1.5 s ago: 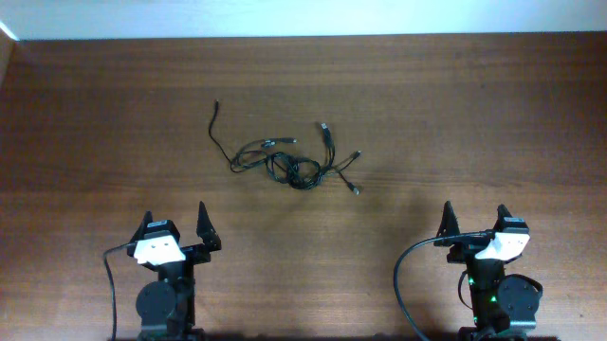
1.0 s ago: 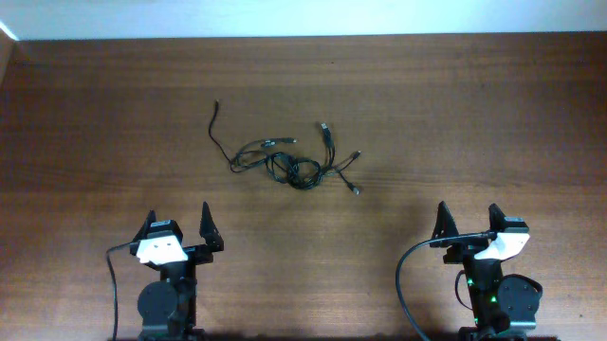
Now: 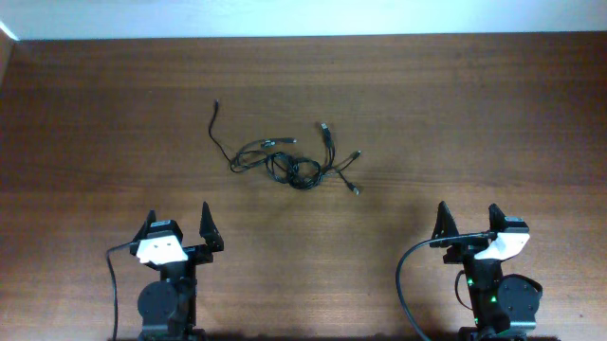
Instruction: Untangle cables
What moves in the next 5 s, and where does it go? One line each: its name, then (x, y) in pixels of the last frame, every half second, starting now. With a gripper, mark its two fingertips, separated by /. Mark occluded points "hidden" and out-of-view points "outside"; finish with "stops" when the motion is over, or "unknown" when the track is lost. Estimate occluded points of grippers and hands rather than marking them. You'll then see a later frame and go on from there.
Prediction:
robot's left gripper: (154, 212)/(203, 204) (159, 210)/(208, 204) (176, 195)/(226, 199) (215, 176)/(255, 185) (216, 155)/(259, 168) (243, 157)/(282, 166) (249, 175)/(288, 171) (254, 181)/(293, 169) (273, 174)/(287, 171) (279, 173)/(279, 173) (253, 148)/(253, 148)

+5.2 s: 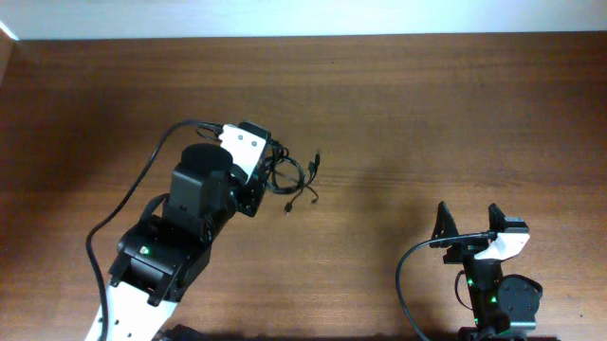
tangled black cables: (282, 173) (297, 179) (312, 185) (328, 190) (344, 195) (360, 200) (341, 194) (322, 188) (270, 179) (330, 220) (343, 221)
robot's left gripper: (252, 154)/(252, 154) (267, 171)/(267, 171) (299, 180)/(299, 180) (316, 184)/(316, 184) (333, 185)/(333, 185) (343, 193)/(343, 193) (311, 177)/(311, 177) (287, 167)/(287, 167) (278, 173)/(278, 173) (317, 203)/(317, 203) (335, 201)/(335, 201)
robot's right gripper: (443, 204)/(490, 205) (426, 215)/(474, 200) (381, 178)/(398, 160) (346, 191)/(356, 166) (349, 183)/(355, 169) (353, 174)/(353, 174) (352, 171)/(352, 170) (345, 176)/(345, 176) (344, 191)/(347, 171) (351, 203)/(359, 171) (355, 204)/(355, 203)

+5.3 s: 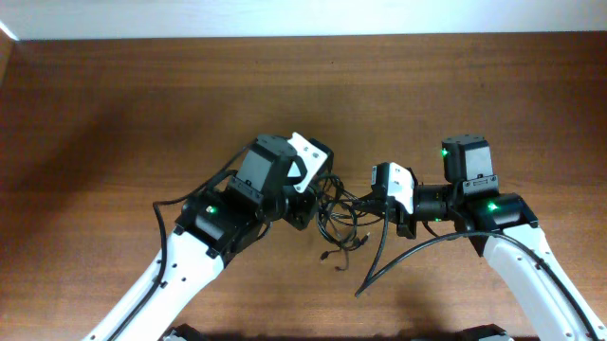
tangled black cables: (340, 214) (330, 216) (340, 189) (350, 191) (342, 191) (328, 185) (350, 160) (352, 162) (349, 171) (352, 183) (359, 192)
robot's left gripper: (317, 186)/(317, 186) (297, 185)/(297, 185) (296, 190)/(296, 190) (304, 192)/(304, 192) (296, 186)/(296, 186) (310, 168)/(310, 168) (338, 137)/(338, 137) (337, 138)/(337, 138) (323, 151)/(323, 151) (345, 168)/(345, 168) (326, 178)/(355, 146)
robot's right gripper: (354, 204)/(354, 204) (347, 206)/(347, 206) (377, 154)/(377, 154) (404, 171)/(404, 171) (413, 167)/(442, 176) (386, 168)/(422, 164) (371, 178)/(400, 162) (371, 156)/(397, 154) (361, 191)/(386, 161) (372, 176)/(383, 153) (376, 167)/(376, 167)

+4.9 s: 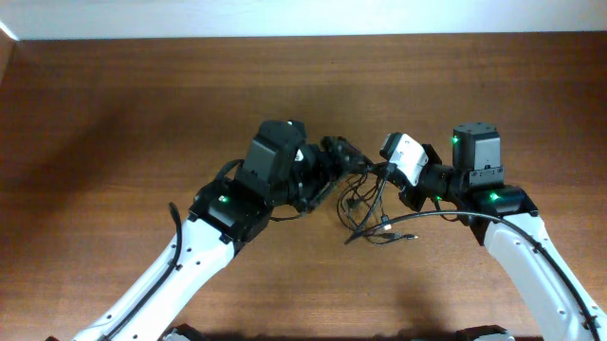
tangled black cables: (362, 195) (347, 178) (337, 171) (336, 176) (333, 187) (333, 197) (334, 200) (329, 202) (327, 194) (307, 172) (299, 164)
robot's left gripper: (336, 179)/(357, 155) (275, 179)/(305, 144) (272, 147)/(312, 173) (285, 128)/(314, 168) (292, 136)/(300, 184) (320, 152)/(323, 202) (323, 158)/(326, 198) (322, 154)/(326, 195) (325, 171)/(325, 171) (302, 147)/(302, 147) (296, 147)/(296, 147)
robot's right gripper: (376, 167)/(376, 167) (371, 130)/(371, 130) (359, 148)/(359, 148) (359, 154)/(359, 154) (354, 164)/(354, 164) (354, 176)/(354, 176) (353, 177)/(353, 177) (352, 177)/(352, 177) (347, 180)/(347, 177) (347, 187)/(346, 155) (345, 186)/(347, 164)

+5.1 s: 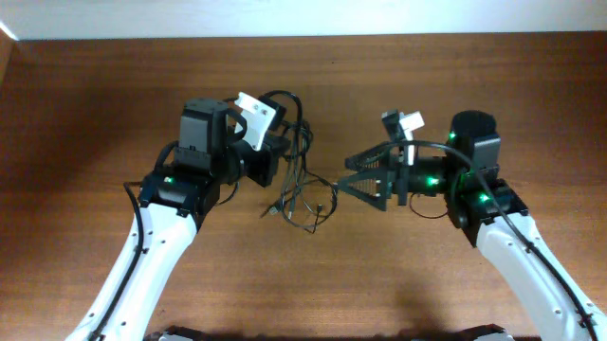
tangled black cables: (298, 163) (296, 159) (296, 159) (302, 159) (306, 161) (306, 161) (305, 162) (304, 164) (309, 169) stops
robot's left gripper: (288, 142)/(288, 142) (291, 144)/(291, 144) (282, 142)/(282, 142) (296, 146)/(296, 146) (299, 147)/(299, 147) (287, 144)/(287, 144) (300, 151)/(300, 151) (292, 151)/(292, 151) (305, 158)/(305, 158) (306, 157)/(306, 157) (303, 153)/(303, 153)
robot's right gripper: (340, 184)/(346, 163) (292, 194)/(315, 166) (293, 188)/(317, 163) (287, 191)/(311, 168) (284, 191)/(306, 166) (283, 190)/(304, 165) (287, 188)/(309, 165) (287, 185)/(311, 162) (286, 183)/(309, 158) (284, 188)/(301, 166) (292, 182)/(296, 177)

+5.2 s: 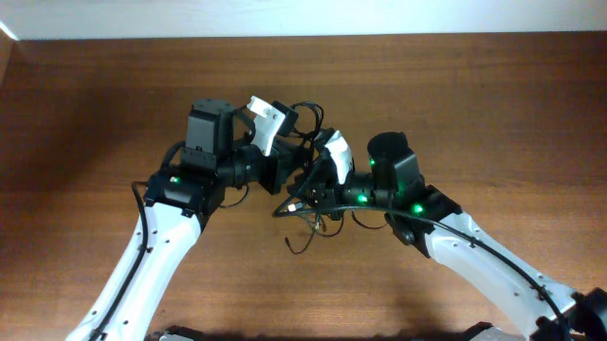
tangled black cables: (312, 168) (298, 169) (279, 175) (275, 185) (296, 187) (317, 190) (337, 194) (353, 207) stops
robot's left gripper: (308, 154)/(308, 154) (280, 144)/(280, 144) (232, 142)/(232, 142) (182, 163)/(182, 163) (167, 173)/(167, 173) (171, 174)/(171, 174) (169, 186)/(174, 171) (166, 195)/(177, 166) (168, 206)/(185, 161) stops
robot's right gripper: (289, 188)/(295, 179) (292, 183)/(292, 183) (292, 183)/(292, 182) (291, 184)/(291, 184) (299, 181)/(299, 181) (363, 180)/(363, 180) (396, 184)/(416, 194) (398, 178)/(436, 195) (326, 178)/(360, 161) (316, 183)/(343, 173) (292, 192)/(314, 184)

